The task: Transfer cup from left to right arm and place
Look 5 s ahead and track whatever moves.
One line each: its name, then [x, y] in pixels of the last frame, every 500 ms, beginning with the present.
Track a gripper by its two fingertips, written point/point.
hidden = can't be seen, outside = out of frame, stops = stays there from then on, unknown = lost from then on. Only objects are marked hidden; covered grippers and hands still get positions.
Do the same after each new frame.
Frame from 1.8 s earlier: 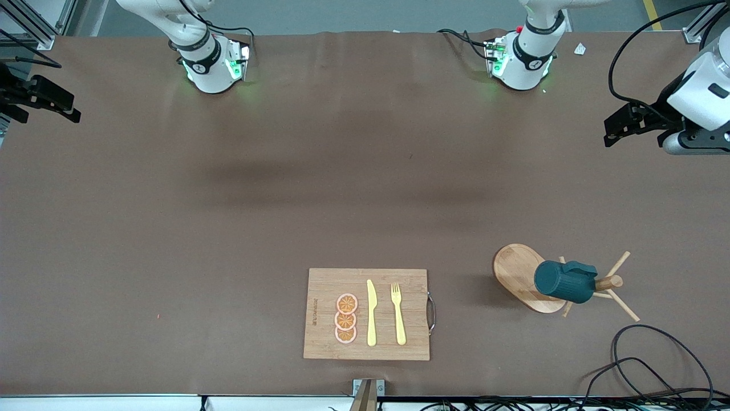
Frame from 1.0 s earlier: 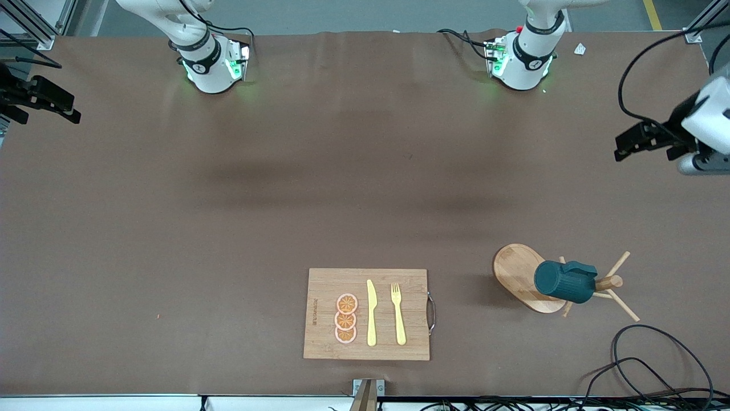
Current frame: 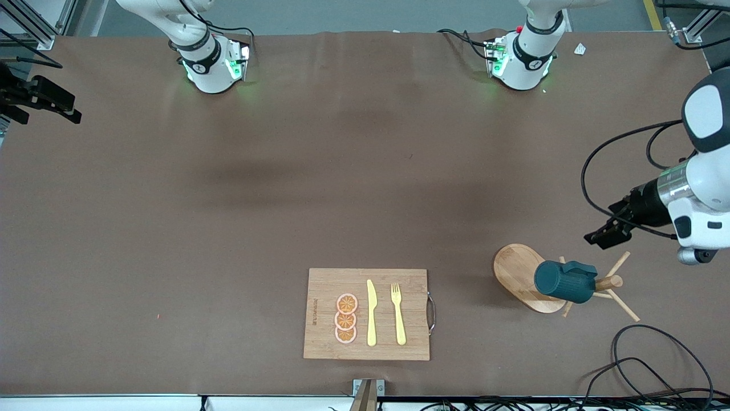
dark teal cup: [566, 281] [566, 281] [566, 281] [566, 281] [566, 281] [566, 281] [566, 281] [566, 281] [563, 281] [548, 278] [495, 265]
robot's left gripper: [588, 240]/[610, 212] [585, 283]/[587, 246] [589, 290]/[586, 252] [577, 295]/[570, 257] [574, 296]/[568, 259] [572, 298]/[566, 261] [570, 298]/[564, 262] [568, 298]/[562, 266] [568, 299]/[562, 267] [554, 299]/[550, 266] [498, 284]/[502, 253]

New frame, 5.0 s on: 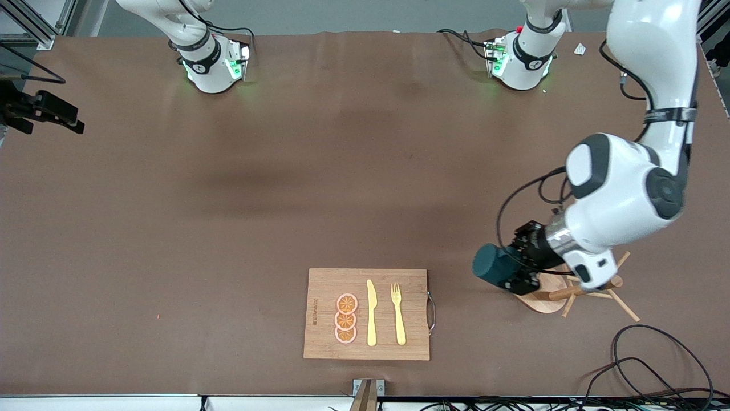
dark teal cup: [500, 267] [440, 245] [400, 229] [360, 214] [337, 201] [332, 192] stops
robot's left gripper: [503, 286]/[506, 255] [432, 260]/[446, 234] [360, 232]/[382, 216] [332, 214]/[357, 206] [320, 200]/[346, 197] [318, 188]/[345, 187] [318, 174]/[347, 171] [325, 156]/[353, 149] [334, 148]/[361, 135] [404, 217]/[429, 191] [488, 251]/[523, 226]
robot's right gripper: [33, 129]/[81, 129] [39, 155]/[82, 157] [45, 175]/[86, 178] [56, 195]/[96, 198] [84, 213]/[121, 215] [107, 213]/[143, 217] [150, 211]/[185, 218] [190, 207]/[224, 211] [234, 202]/[265, 205] [268, 196]/[297, 200] [291, 186]/[321, 189]

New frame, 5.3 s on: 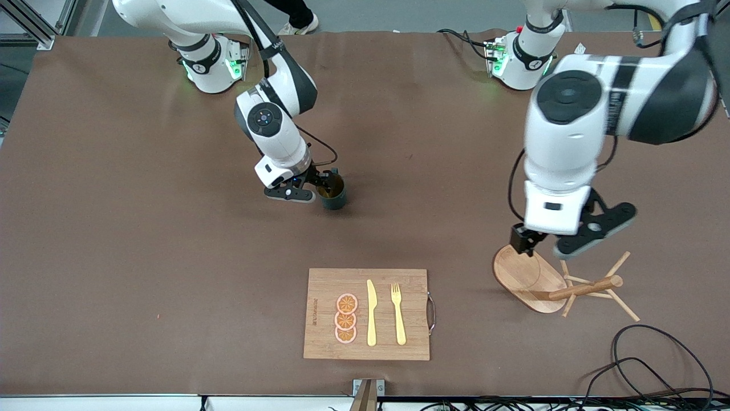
dark teal cup: [331, 190] [331, 190] [332, 191] [309, 196] [248, 205] [174, 213] [165, 213] [171, 209] stops
robot's left gripper: [529, 253]/[569, 230] [587, 239]/[624, 218] [589, 234]/[628, 217] [578, 230]/[619, 215] [581, 227]/[623, 212] [611, 190]/[661, 183] [612, 162]/[663, 160] [611, 143]/[661, 144] [597, 137]/[646, 139] [602, 138]/[652, 139] [603, 137]/[653, 138]
robot's right gripper: [300, 187]/[328, 190] [309, 189]/[329, 191] [319, 191]/[320, 191] [301, 198]/[303, 198] [225, 221]/[226, 220] [165, 228]/[166, 226] [157, 228]/[158, 227] [167, 222]/[167, 220] [168, 222]/[168, 220] [165, 229]/[168, 207] [140, 225]/[154, 193]

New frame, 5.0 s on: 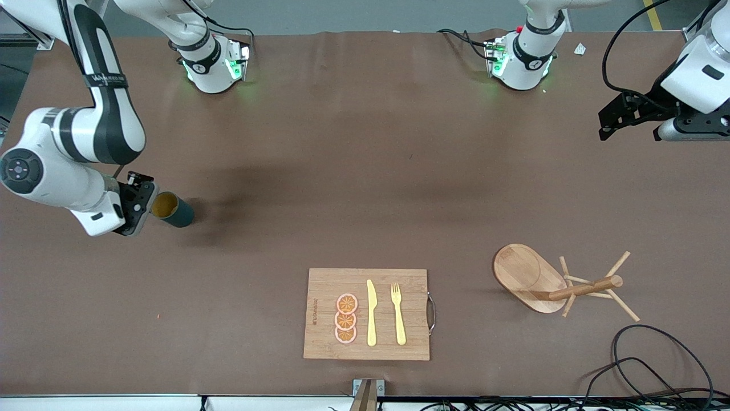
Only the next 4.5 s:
robot's right gripper: [139, 224]/[153, 193] [109, 216]/[141, 194] [73, 193]/[114, 191] [50, 185]/[94, 184] [35, 172]/[81, 173] [19, 167]/[68, 169] [17, 167]/[66, 167] [29, 154]/[76, 154] [32, 143]/[79, 144] [18, 123]/[67, 125]

